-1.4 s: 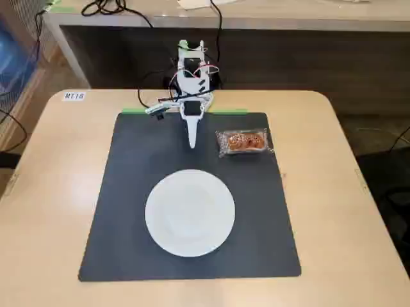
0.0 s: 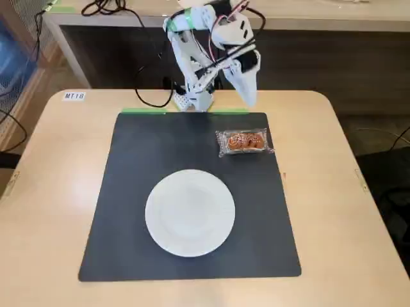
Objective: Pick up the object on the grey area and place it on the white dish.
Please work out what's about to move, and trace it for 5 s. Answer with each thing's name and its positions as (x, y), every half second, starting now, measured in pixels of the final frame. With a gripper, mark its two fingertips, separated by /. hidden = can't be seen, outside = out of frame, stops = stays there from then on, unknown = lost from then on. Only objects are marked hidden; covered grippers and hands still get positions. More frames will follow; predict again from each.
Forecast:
brown pastries in clear wrapper: (245, 141) (245, 141) (245, 141) (245, 141) (245, 141) (245, 142) (246, 143) (255, 147) (247, 159) (211, 181) (199, 197)
white robot gripper: (252, 106)/(250, 105) (245, 113)/(244, 112) (256, 132)/(249, 118) (255, 146)/(247, 124) (247, 155)/(244, 131) (248, 158)/(245, 134) (249, 158)/(248, 138) (260, 160)/(256, 142) (253, 172)/(248, 154) (215, 197)/(213, 177) (202, 213)/(199, 184)

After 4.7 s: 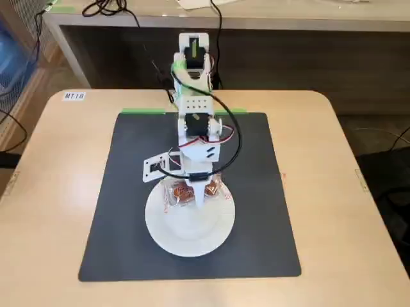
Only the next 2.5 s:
white robot gripper: (199, 207)/(198, 187) (201, 190)/(198, 166) (197, 147)/(197, 136) (193, 137)/(193, 134) (193, 140)/(193, 138) (194, 144)/(194, 141)

